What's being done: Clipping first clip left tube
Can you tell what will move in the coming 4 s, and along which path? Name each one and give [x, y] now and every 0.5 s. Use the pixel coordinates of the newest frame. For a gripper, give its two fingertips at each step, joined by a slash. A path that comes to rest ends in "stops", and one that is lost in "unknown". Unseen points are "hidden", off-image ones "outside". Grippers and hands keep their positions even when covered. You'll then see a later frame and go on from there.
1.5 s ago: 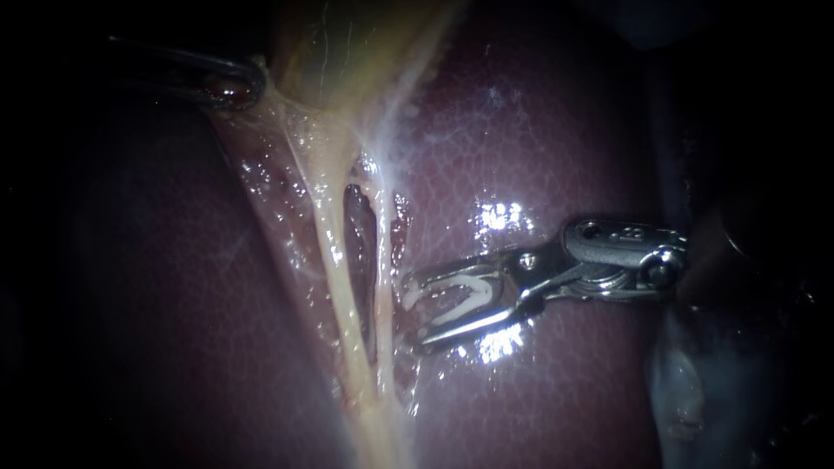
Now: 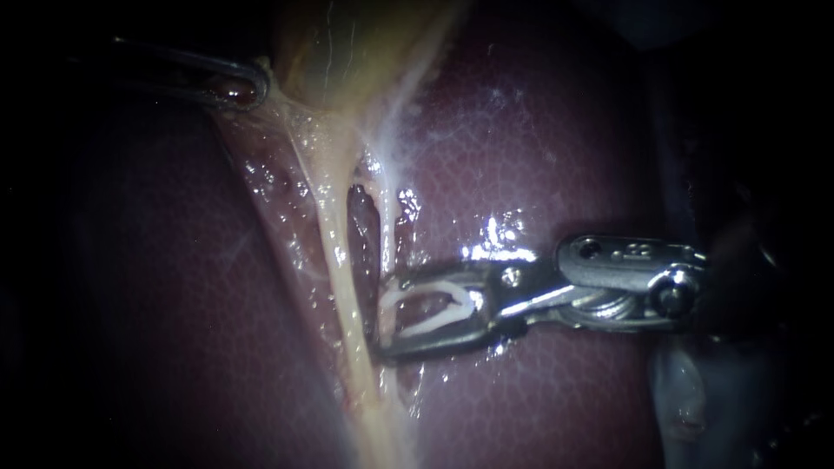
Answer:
white surgical clip: [429, 309] [419, 317] [406, 321] [393, 325] [381, 331] [369, 338] [355, 356] [351, 360] [348, 358]
right gripper: [386, 283]/[379, 354] [378, 292]/[372, 359] [366, 300]/[363, 363] [352, 307]/[354, 370] [338, 316]/[347, 379] [325, 324]/[340, 388] [309, 343]/[336, 409] [303, 354]/[327, 407] [300, 363]/[306, 380]

